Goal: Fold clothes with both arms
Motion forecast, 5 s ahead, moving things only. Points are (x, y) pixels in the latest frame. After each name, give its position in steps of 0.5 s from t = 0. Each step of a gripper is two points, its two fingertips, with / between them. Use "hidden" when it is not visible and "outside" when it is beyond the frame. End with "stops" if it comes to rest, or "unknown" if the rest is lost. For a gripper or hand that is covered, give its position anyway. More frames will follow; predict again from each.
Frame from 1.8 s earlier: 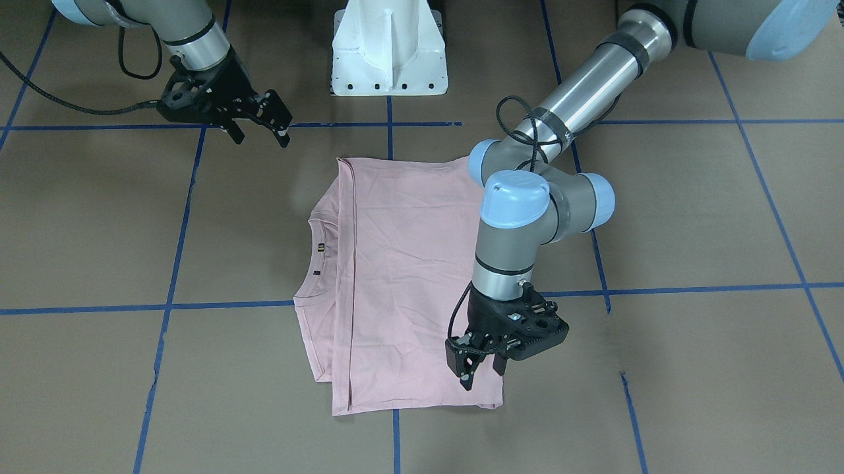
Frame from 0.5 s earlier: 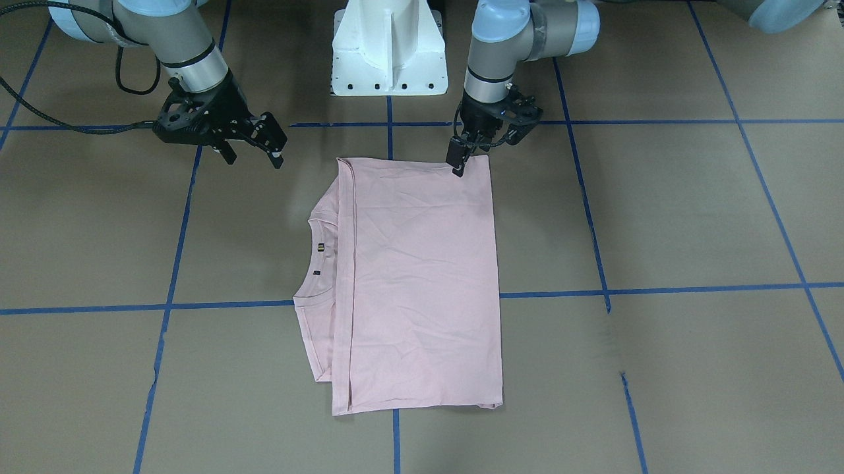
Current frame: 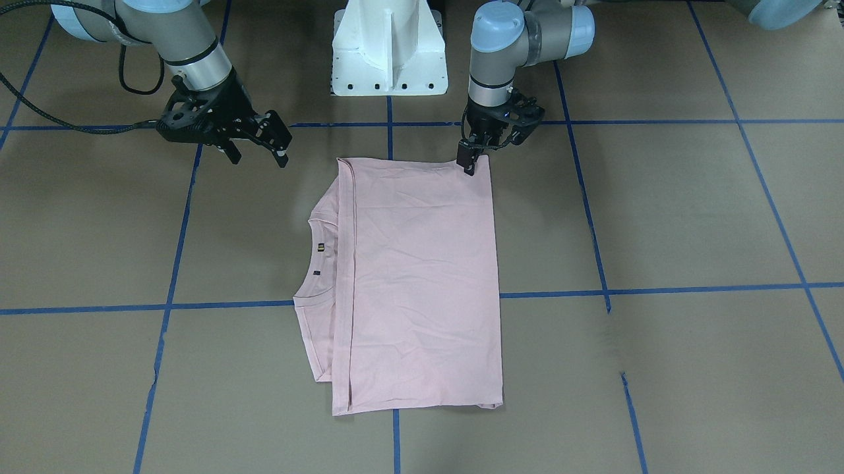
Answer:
robot's left gripper: (492, 150)/(469, 174) (491, 157)/(475, 173) (480, 164)/(480, 165) (473, 156)/(472, 156) stops
robot's right gripper: (285, 167)/(241, 165) (285, 167)/(241, 165) (284, 167)/(240, 165) (294, 177)/(250, 172) (333, 189)/(294, 177) (346, 182)/(309, 168) (350, 179)/(313, 166) (352, 179)/(318, 166) (357, 180)/(323, 168) (357, 180)/(326, 169) (343, 178)/(340, 177)

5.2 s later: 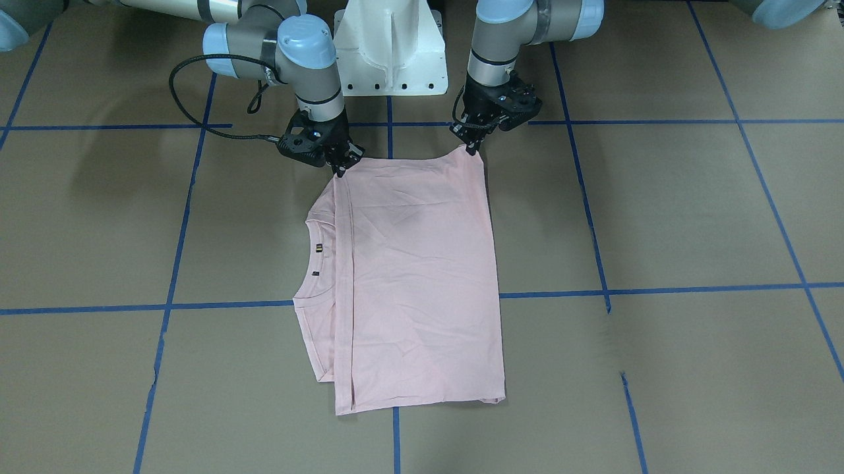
pink t-shirt: (406, 282) (406, 279) (404, 256) (404, 232) (407, 216) (411, 233) (414, 254) (412, 263) (410, 271) stops
robot's left gripper: (472, 154)/(471, 154) (471, 152)/(470, 153) (460, 133)/(459, 133) (448, 86)/(447, 86) (461, 99)/(460, 100) (481, 165)/(480, 165) (503, 235)/(502, 236) (570, 322)/(549, 334) (606, 319)/(566, 336) (736, 292)/(688, 297) outside
robot's right gripper: (343, 177)/(341, 177) (346, 174)/(344, 173) (337, 160)/(336, 160) (334, 124)/(333, 124) (337, 142)/(335, 142) (349, 201)/(348, 201) (353, 266)/(351, 265) (351, 355)/(337, 351) (291, 400)/(242, 386) (105, 381)/(40, 377) outside

